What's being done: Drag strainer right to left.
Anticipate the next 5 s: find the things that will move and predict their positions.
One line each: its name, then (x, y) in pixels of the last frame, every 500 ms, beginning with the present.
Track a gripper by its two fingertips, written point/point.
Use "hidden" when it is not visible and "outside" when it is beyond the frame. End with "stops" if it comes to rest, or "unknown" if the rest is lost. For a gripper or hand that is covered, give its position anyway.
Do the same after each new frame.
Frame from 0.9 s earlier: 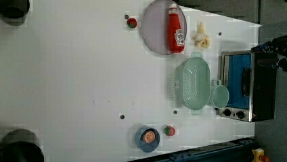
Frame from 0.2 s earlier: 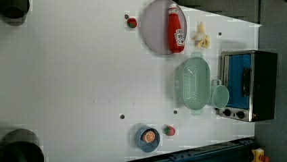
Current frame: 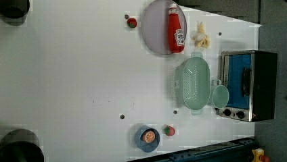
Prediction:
green oval strainer: (194, 83) (194, 83) (194, 83) (194, 83) (194, 83) (184, 83) (169, 86) (153, 88) (142, 86) (133, 85) (118, 86)
black robot gripper: outside (211, 87)/(221, 104) (190, 77)/(196, 95) (184, 76)/(187, 94) (183, 75)/(184, 92) (172, 75)/(174, 93) (156, 77)/(158, 97) (138, 79)/(140, 100) (126, 75)/(127, 98) (116, 72)/(117, 96) (99, 75)/(101, 99)

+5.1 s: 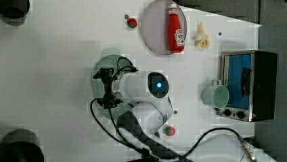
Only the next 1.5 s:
green oval strainer: (113, 86) (107, 90) stops
black robot gripper: (93, 77)/(96, 100) (89, 79)/(92, 103) (114, 72)/(121, 96) (160, 59)/(170, 81)

